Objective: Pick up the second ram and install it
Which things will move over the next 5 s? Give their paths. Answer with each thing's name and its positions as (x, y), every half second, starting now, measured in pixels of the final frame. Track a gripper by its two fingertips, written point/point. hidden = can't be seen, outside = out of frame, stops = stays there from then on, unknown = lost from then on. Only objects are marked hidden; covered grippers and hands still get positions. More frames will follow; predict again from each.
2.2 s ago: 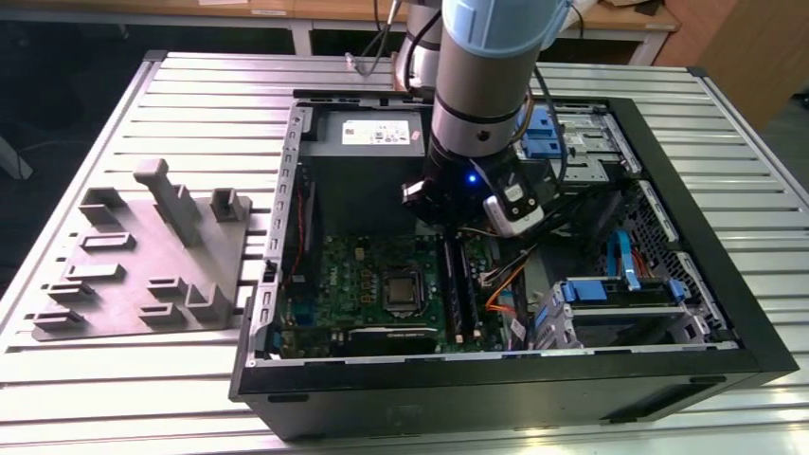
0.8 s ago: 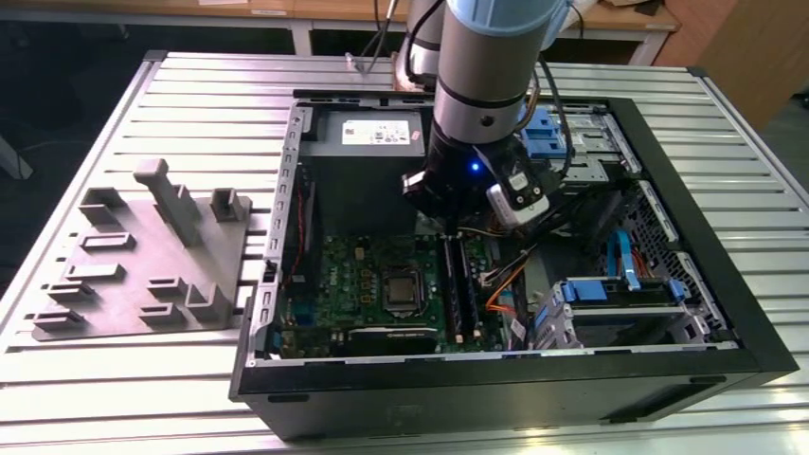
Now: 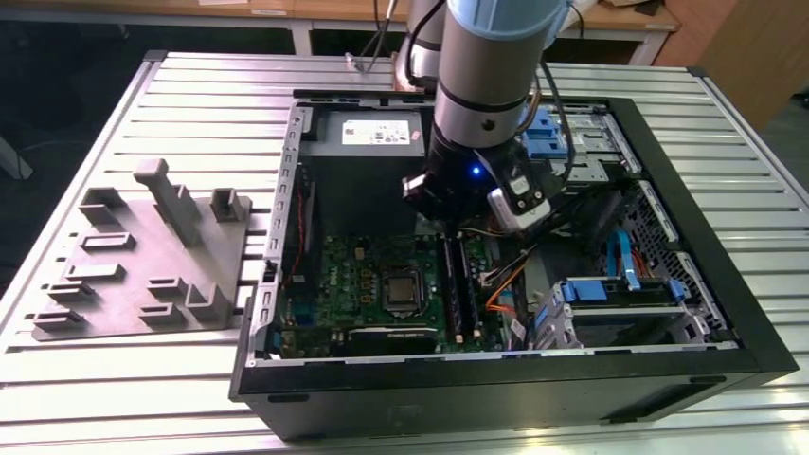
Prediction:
gripper: (450, 232)/(450, 232) (452, 244)/(452, 244) (454, 255)/(453, 255) (455, 265)/(455, 265) (456, 274)/(456, 274) (457, 281)/(457, 281) (458, 286)/(458, 286) (458, 286)/(458, 286) (458, 287)/(458, 287) (457, 291)/(457, 291) (458, 294)/(458, 294)

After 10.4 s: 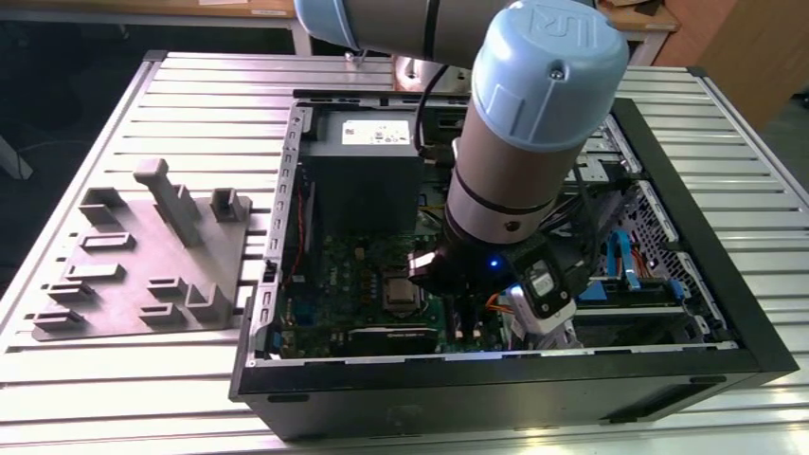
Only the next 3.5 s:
gripper: (458, 300)/(457, 300) (459, 295)/(459, 295) (460, 293)/(460, 293) (460, 291)/(459, 291) (458, 281)/(458, 281) (457, 272)/(457, 272) stops

